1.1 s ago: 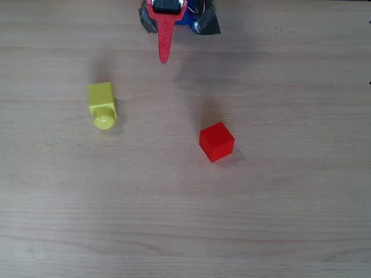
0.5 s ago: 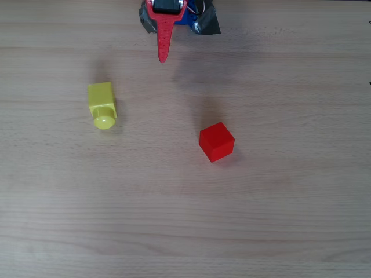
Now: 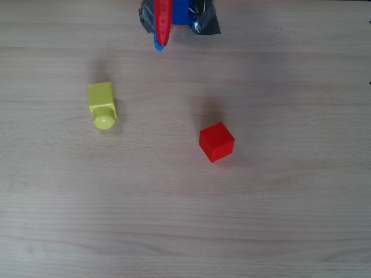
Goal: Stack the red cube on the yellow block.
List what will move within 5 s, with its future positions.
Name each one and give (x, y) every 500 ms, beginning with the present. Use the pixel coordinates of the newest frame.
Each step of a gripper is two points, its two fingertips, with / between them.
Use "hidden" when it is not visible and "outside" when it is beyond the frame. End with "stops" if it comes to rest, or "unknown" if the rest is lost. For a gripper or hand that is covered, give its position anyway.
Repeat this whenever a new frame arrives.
red cube: (217, 142) (217, 142) (217, 142) (217, 142) (217, 142) (217, 142) (217, 142) (206, 128) (200, 123) (156, 116) (110, 107)
red and blue gripper: (162, 46)/(159, 51) (177, 102)/(169, 83) (196, 151)/(183, 114) (226, 162)/(203, 116) (229, 152)/(204, 106) (234, 153)/(208, 108) (231, 156)/(207, 114) (219, 144)/(206, 115) (214, 142)/(201, 110) (168, 136)/(161, 104) (120, 127)/(120, 97)

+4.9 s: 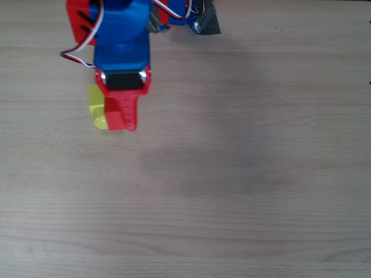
red cube: (121, 111) (67, 92) (74, 75) (88, 69) (91, 73) (92, 80) (93, 84) (95, 86) stops
red and blue gripper: (132, 131)/(129, 100) (76, 112)/(85, 85) (83, 94)/(91, 68) (97, 87)/(103, 62) (100, 91)/(106, 67) (101, 98)/(107, 74) (109, 102)/(113, 76) (127, 103)/(129, 72) (145, 103)/(144, 67) (159, 89)/(156, 67) (166, 74)/(161, 69)

